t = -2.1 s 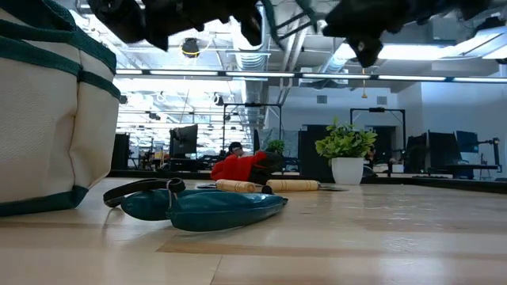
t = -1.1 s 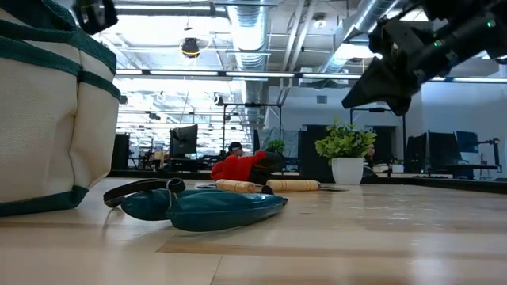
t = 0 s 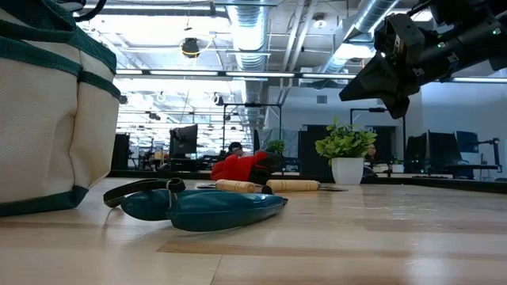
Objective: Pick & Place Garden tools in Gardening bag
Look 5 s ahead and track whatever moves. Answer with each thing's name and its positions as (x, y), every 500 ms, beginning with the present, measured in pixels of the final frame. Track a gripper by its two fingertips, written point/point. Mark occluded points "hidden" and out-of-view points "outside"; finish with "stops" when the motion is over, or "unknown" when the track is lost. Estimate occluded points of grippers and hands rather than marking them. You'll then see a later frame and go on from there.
canvas gardening bag with green trim: (48, 111) (44, 107) (40, 104) (39, 104) (46, 109) stops
robot's left gripper: (38, 32)/(37, 30) (31, 80)/(31, 79) (3, 90)/(3, 88) outside outside outside stops
robot's right gripper: (338, 96)/(338, 96) (338, 95)/(338, 95) (338, 95)/(338, 95) (338, 95)/(338, 95) (338, 95)/(338, 95) (339, 94)/(339, 94) (301, 100)/(301, 100) (297, 144)/(297, 143) (309, 182)/(302, 178) (309, 184)/(303, 181) (320, 187)/(312, 185)

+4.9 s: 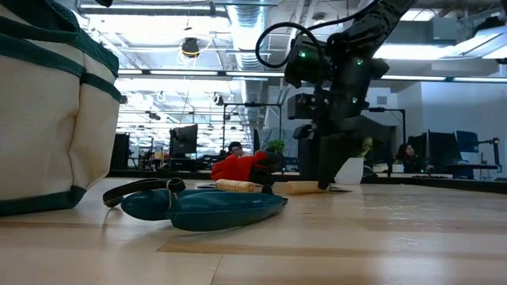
wooden-handled trowel: (310, 188) (318, 189) (326, 190) (314, 173) (302, 156) (289, 127) (276, 97) (273, 89) stops
robot's left gripper: outside outside outside outside outside (169, 41)/(169, 33) (199, 59)/(201, 43) (219, 78)/(225, 65) (229, 61)/(234, 42) (231, 71)/(237, 51) (241, 78)/(247, 58)
robot's right gripper: (318, 187)/(310, 185) (328, 188)/(318, 187) (329, 197)/(320, 196) (324, 194)/(320, 193) (297, 165)/(294, 164) (278, 117)/(277, 115) (265, 95)/(266, 92) (261, 86)/(263, 84) stops

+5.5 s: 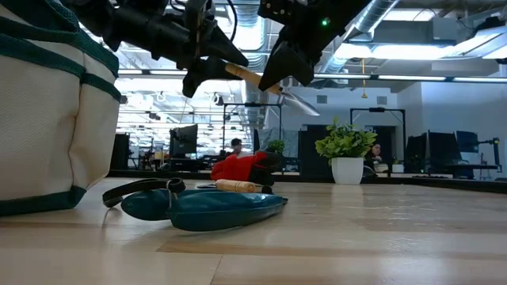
wooden-handled trowel: (273, 89) (273, 89) (273, 89) (273, 89) (273, 89) (265, 76) (214, 30) (165, 4) hidden hidden hidden
robot's left gripper: (243, 71)/(246, 60) (244, 69)/(245, 63) (244, 68)/(245, 64) (244, 66)/(245, 62) (244, 69)/(245, 65) (236, 57)/(237, 53) (182, 14)/(181, 9) outside outside outside outside
robot's right gripper: (260, 85)/(262, 83) (261, 85)/(262, 83) (261, 85)/(262, 83) (261, 88)/(263, 82) (270, 83)/(271, 76) (305, 91)/(303, 75) (356, 79)/(357, 77) (374, 137)/(374, 137) (362, 148)/(363, 148) (352, 144)/(352, 144) (333, 135)/(333, 135)

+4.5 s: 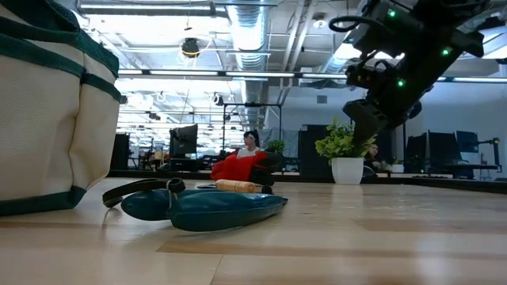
robot's left gripper: outside outside outside (25, 11)/outside outside outside (57, 1)/(57, 1) outside outside outside outside
robot's right gripper: (352, 144)/(352, 144) (333, 135)/(333, 135) (334, 136)/(334, 136) (334, 136)/(334, 136) (334, 136)/(334, 136) (329, 136)/(329, 136) (305, 95)/(305, 95) (305, 92)/(305, 92) (289, 50)/(289, 50) (289, 35)/(289, 35) (288, 34)/(288, 34)

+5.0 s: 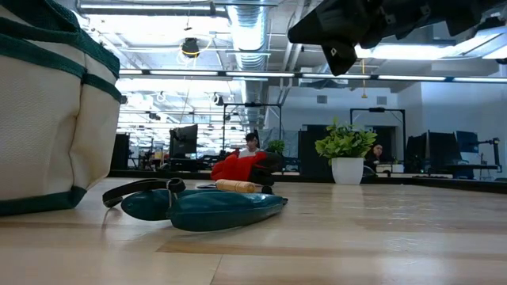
canvas gardening bag with green trim: (48, 111) (48, 111) (48, 111) (48, 111) (48, 111) (48, 111) (54, 112) (91, 120) (140, 131) stops
robot's left gripper: outside (49, 5)/(49, 4) (88, 11)/(88, 11) (111, 24)/(108, 21) (111, 50)/(85, 33) (117, 86)/(91, 72) (118, 89)/(118, 88) (163, 108)/(163, 108) (164, 117)/(164, 117) (165, 117)/(166, 118) (169, 65)/(171, 63)
robot's right gripper: (288, 34)/(288, 34) (287, 35)/(287, 35) (288, 39)/(288, 39) (284, 46)/(284, 46) (285, 51)/(285, 51) (286, 52)/(286, 52) (287, 55)/(287, 55) stops

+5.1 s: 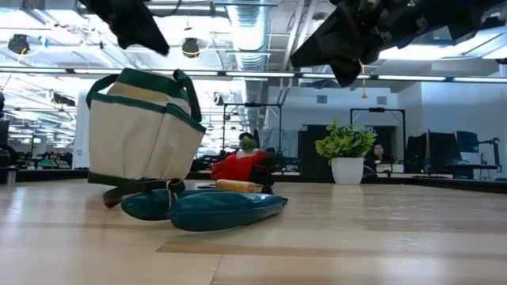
wooden-handled trowel: (228, 186) (228, 186) (228, 186) (228, 186) (228, 186) (228, 186) (225, 186) (243, 187) (262, 136) (280, 85) (295, 44)
robot's left gripper: (167, 52)/(168, 50) (139, 8)/(139, 8) outside outside outside outside outside outside outside outside (193, 5)/outside
robot's right gripper: (289, 60)/(289, 60) (269, 108)/(269, 108) (248, 99)/(248, 99) (255, 123)/(255, 123) (241, 132)/(249, 139) (223, 180)/(234, 183) (236, 195)/(240, 195) (261, 199)/(264, 198) (288, 146)/(290, 145) (314, 66)/(316, 66) (308, 50)/(310, 49)

